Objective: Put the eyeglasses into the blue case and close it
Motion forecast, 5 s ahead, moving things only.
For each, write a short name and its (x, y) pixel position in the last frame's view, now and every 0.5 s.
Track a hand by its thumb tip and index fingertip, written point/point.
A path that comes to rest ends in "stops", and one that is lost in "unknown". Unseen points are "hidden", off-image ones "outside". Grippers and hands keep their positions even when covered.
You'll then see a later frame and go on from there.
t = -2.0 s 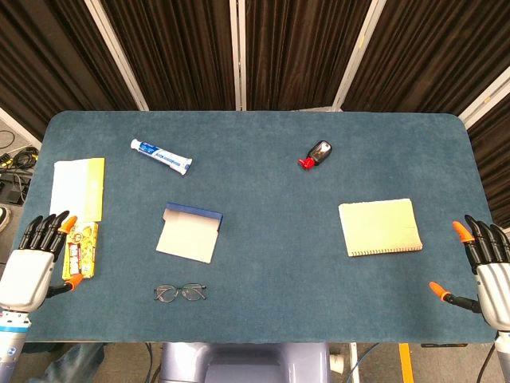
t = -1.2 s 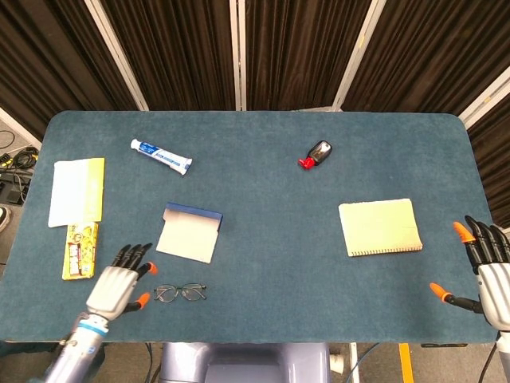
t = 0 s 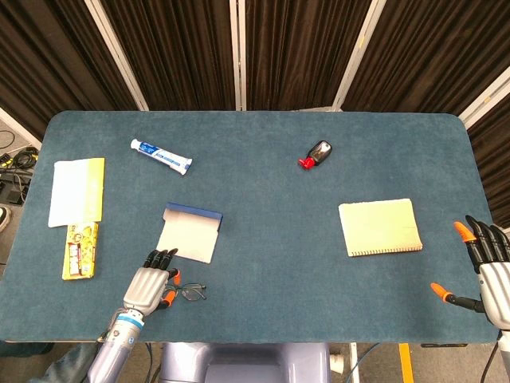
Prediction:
thin-framed eyeglasses: (180, 293) (182, 291) (182, 292) (182, 281) (183, 252) (185, 231) (191, 228) (191, 226) stops
left robot hand: (174, 292)/(177, 283) (178, 291)/(180, 286) (178, 291)/(180, 287) (177, 280)/(178, 279) (177, 251)/(179, 249) (180, 231)/(182, 228) (187, 229)/(189, 220) (187, 236)/(194, 194) (190, 235)/(201, 189) (194, 228)/(205, 183) (198, 222)/(208, 176)

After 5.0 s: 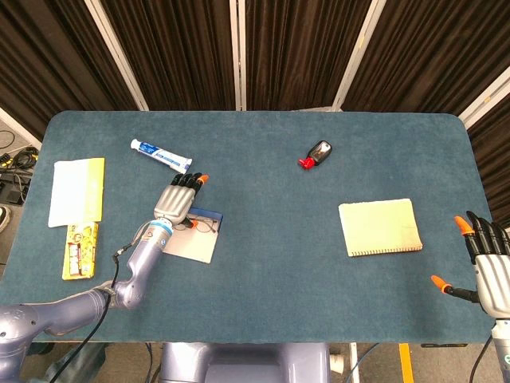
left robot hand: (198, 222)/(208, 176) (187, 225)/(198, 179) (183, 227)/(193, 181) (186, 222)/(195, 175) (182, 224)/(191, 177) (169, 250)/(186, 202) (174, 261)/(192, 215) (182, 260)/(200, 215) (183, 259)/(201, 214) (184, 258)/(201, 214) (184, 251)/(200, 211)

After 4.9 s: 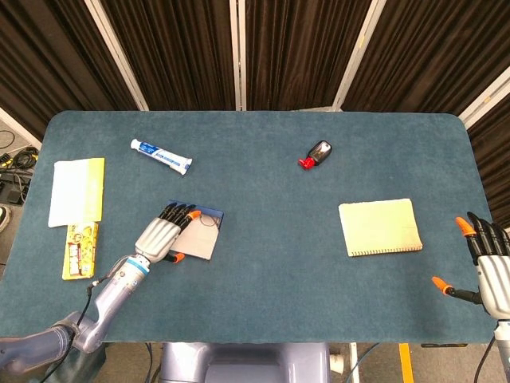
thin-framed eyeglasses: (197, 217) (199, 213) (199, 214) (196, 226) (181, 250) hidden hidden hidden hidden hidden hidden
blue folding glasses case: (190, 229) (192, 221) (192, 221) (192, 228) (178, 250) (177, 258) stops
left robot hand: (184, 255)/(200, 212) (186, 240)/(200, 208) (189, 240)/(196, 225) (182, 240)/(186, 236) (165, 254)/(169, 254) (172, 255)/(176, 253) (174, 259)/(189, 231) (171, 265)/(193, 222) (173, 267)/(190, 239) (174, 267)/(186, 245) (164, 258)/(182, 215)

